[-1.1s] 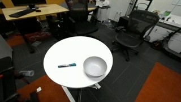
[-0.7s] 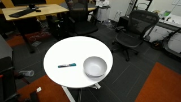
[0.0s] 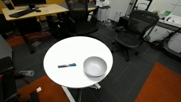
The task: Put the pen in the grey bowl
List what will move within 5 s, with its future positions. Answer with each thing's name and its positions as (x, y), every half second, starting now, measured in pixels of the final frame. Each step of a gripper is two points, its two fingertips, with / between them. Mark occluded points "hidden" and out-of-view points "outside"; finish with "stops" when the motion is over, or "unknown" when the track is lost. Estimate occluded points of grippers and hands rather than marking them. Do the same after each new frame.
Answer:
gripper: (13, 9)/(11, 6) (28, 20)/(31, 16) (39, 38)/(43, 31) (50, 53)/(53, 44) (57, 63)/(61, 54) (62, 65)/(65, 56) (63, 65)/(65, 56) (64, 66)/(66, 57) (66, 68)/(67, 59) (67, 69)/(69, 60) (68, 70)/(69, 61)

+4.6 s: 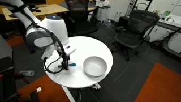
teal marker pen: (67, 65) (67, 66) (67, 66) (67, 62) (66, 58) (71, 52) (77, 46) (85, 46) (89, 51) (93, 53) (94, 58)
gripper: (67, 69)/(69, 60) (68, 71)/(69, 62) (69, 69)/(70, 65) (70, 67)/(70, 65) (69, 60)/(69, 59) (73, 54)/(73, 52) (80, 46)/(81, 44) (88, 47)/(88, 45) (92, 53)/(92, 51) (96, 54)/(96, 53) (97, 57)/(97, 55)

